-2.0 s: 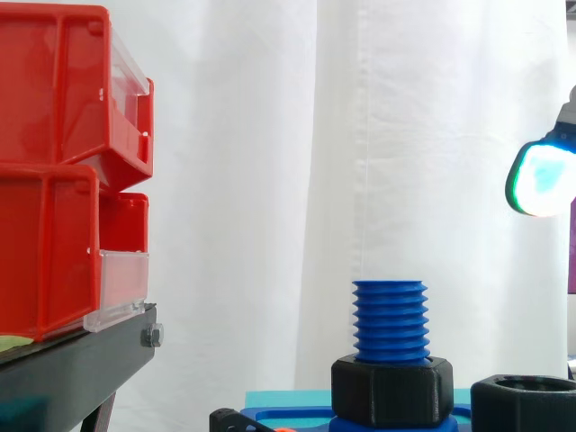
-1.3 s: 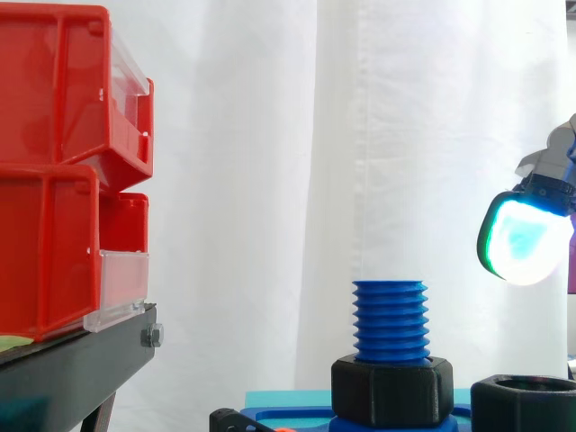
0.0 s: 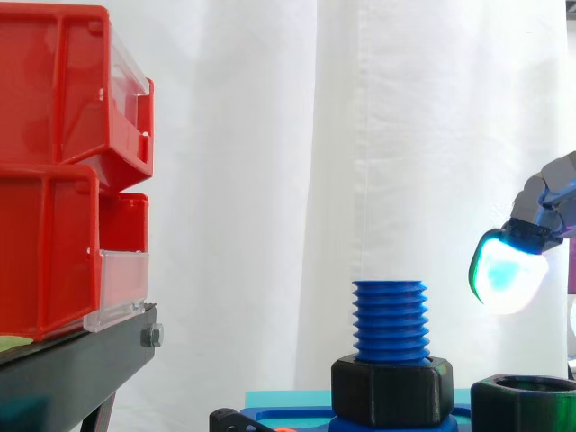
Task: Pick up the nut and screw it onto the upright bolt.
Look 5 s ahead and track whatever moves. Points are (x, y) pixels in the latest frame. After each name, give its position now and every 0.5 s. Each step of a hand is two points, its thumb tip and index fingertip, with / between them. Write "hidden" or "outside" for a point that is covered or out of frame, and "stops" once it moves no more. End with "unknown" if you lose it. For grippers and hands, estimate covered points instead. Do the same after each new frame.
black hex nut: (531, 409) (531, 409) (531, 409) (531, 409) (531, 409) (531, 409) (526, 408) (514, 404) (508, 398) (525, 388) (528, 288)
five-fingered robot hand: (574, 328)/(500, 309) (570, 349)/(497, 327) (565, 370)/(495, 345) (567, 396)/(499, 363) (563, 403)/(501, 368) (559, 407)/(501, 373) (555, 414)/(506, 380) (541, 412)/(507, 383) (531, 402)/(492, 377) (559, 381)/(512, 370) (554, 261)/(511, 278)

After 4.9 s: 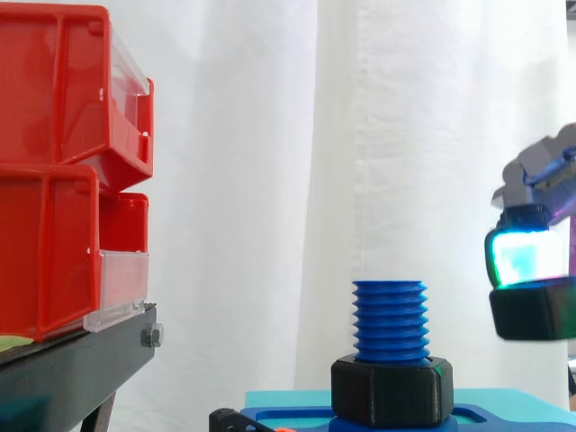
black hex nut: (550, 309) (440, 206) (369, 161) (381, 208) (387, 245) (385, 257) (383, 263) (385, 270) (389, 279) (387, 277) (386, 275)
five-fingered robot hand: (574, 283)/(531, 297) (467, 173)/(431, 204) (399, 122)/(362, 160) (414, 174)/(368, 202) (424, 220)/(372, 237) (422, 234)/(369, 248) (420, 240)/(368, 257) (423, 247)/(368, 262) (428, 256)/(365, 266) (425, 252)/(362, 272) (423, 239)/(347, 272)

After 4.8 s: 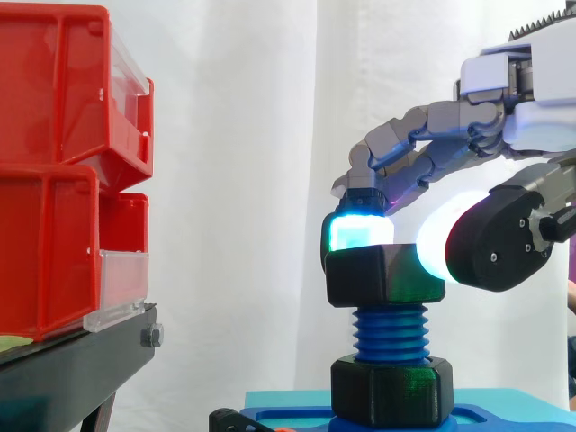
black hex nut: (385, 275) (386, 275) (387, 274) (387, 274) (387, 274) (389, 275) (400, 279) (394, 282) stops
five-fingered robot hand: (424, 250)/(360, 276) (421, 223)/(327, 265) (402, 98)/(293, 221) (401, 30)/(282, 210) (404, 93)/(283, 268) (397, 184)/(283, 340) (380, 187)/(301, 337) (376, 192)/(330, 335) (367, 175)/(309, 307) (356, 126)/(275, 262) (367, 88)/(273, 253)

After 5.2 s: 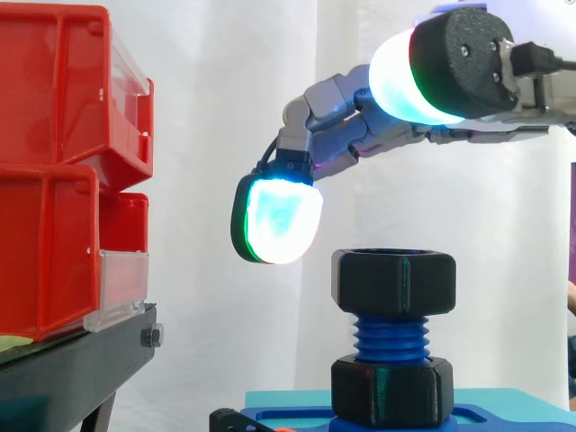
black hex nut: (394, 283) (395, 283) (395, 283) (397, 283) (391, 285) (390, 285) (390, 285) (392, 287) (396, 292) (395, 295) (393, 297)
five-fingered robot hand: (377, 78)/(276, 259) (390, 108)/(289, 274) (403, 138)/(302, 289) (406, 163)/(319, 294) (408, 187)/(358, 305) (409, 195)/(360, 313) (388, 176)/(299, 301) (377, 168)/(267, 298) (391, 182)/(296, 320) (395, 189)/(316, 324) (397, 194)/(332, 324)

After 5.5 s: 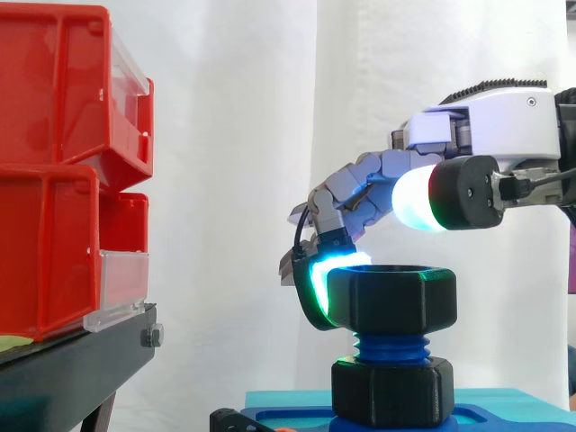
five-fingered robot hand: (399, 199)/(349, 324) (388, 151)/(285, 272) (392, 133)/(274, 281) (401, 142)/(281, 294) (413, 168)/(299, 310) (413, 184)/(323, 315) (412, 193)/(352, 322) (405, 171)/(333, 304) (392, 131)/(282, 269) (395, 114)/(262, 264) (412, 142)/(280, 300)

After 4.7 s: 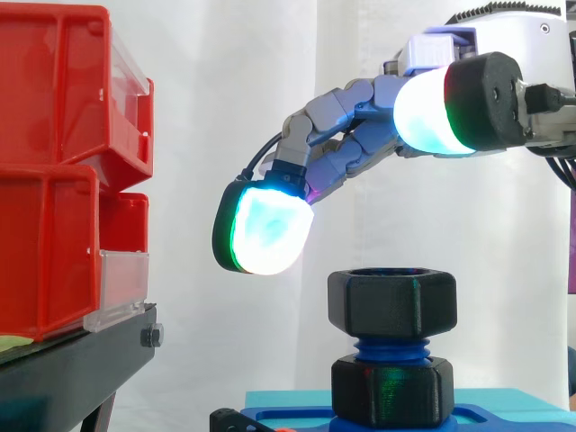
five-fingered robot hand: (400, 113)/(262, 270) (414, 153)/(291, 308) (414, 170)/(312, 312) (408, 180)/(331, 312) (399, 173)/(349, 299) (389, 130)/(300, 250) (399, 141)/(286, 277) (413, 166)/(282, 323) (427, 185)/(311, 350) (423, 188)/(310, 342) (419, 193)/(305, 337)

